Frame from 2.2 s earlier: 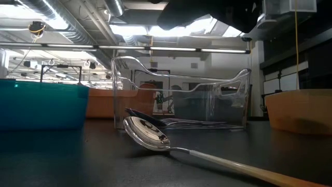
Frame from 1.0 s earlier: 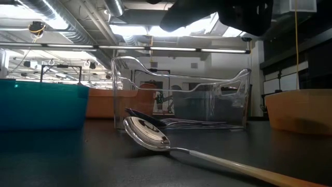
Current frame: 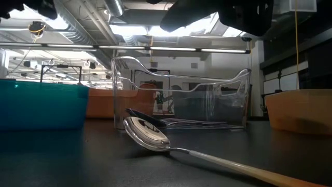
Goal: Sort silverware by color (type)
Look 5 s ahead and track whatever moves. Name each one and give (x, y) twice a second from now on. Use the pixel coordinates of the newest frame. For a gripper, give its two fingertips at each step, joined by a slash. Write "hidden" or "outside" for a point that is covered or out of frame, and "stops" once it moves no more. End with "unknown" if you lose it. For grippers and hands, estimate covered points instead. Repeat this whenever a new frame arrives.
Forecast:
metal spoon with wooden handle: (210, 156) (210, 156) (210, 156) (210, 156) (210, 156) (210, 156) (210, 156) (210, 156) (208, 158) (206, 156) (182, 130)
left gripper: (54, 0)/(51, 0) (67, 0)/(64, 0) (74, 18)/(71, 17) (74, 36)/(71, 34) stops
right gripper: (164, 29)/(150, 2) (157, 36)/(141, 13) (154, 39)/(138, 15) (154, 38)/(138, 14) (153, 28)/(150, 18) (177, 56)/(163, 39) (179, 109)/(162, 99) (181, 129)/(166, 124) (176, 150)/(167, 143) (174, 158)/(170, 151) (152, 132)/(147, 126)

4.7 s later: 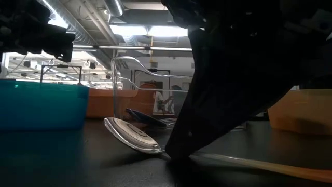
metal spoon with wooden handle: (205, 155) (166, 113) (127, 71) (89, 44) (68, 30) (55, 28) (44, 28) (34, 34) (30, 58) hidden hidden
right gripper: (175, 157)/(171, 151) (136, 116)/(131, 109) (97, 74)/(90, 68) (71, 45)/(65, 41) (57, 29)/(53, 25) (43, 23)/(40, 20) (30, 19)/(27, 16) (19, 23)/(17, 20) (21, 55)/(21, 50) (21, 63)/(31, 50) (21, 72)/(42, 51)

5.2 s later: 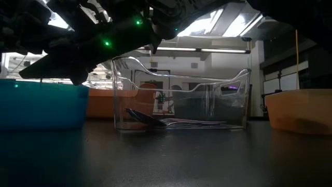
right gripper: (21, 75)/(46, 51) (21, 74)/(45, 50) outside outside outside outside outside outside outside (284, 4)/(286, 2) (273, 18)/(276, 15)

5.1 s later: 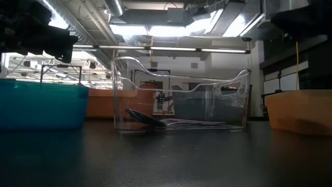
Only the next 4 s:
right gripper: (271, 21)/(273, 18) (261, 33)/(264, 30) (257, 51)/(259, 49) (256, 56)/(258, 53) stops

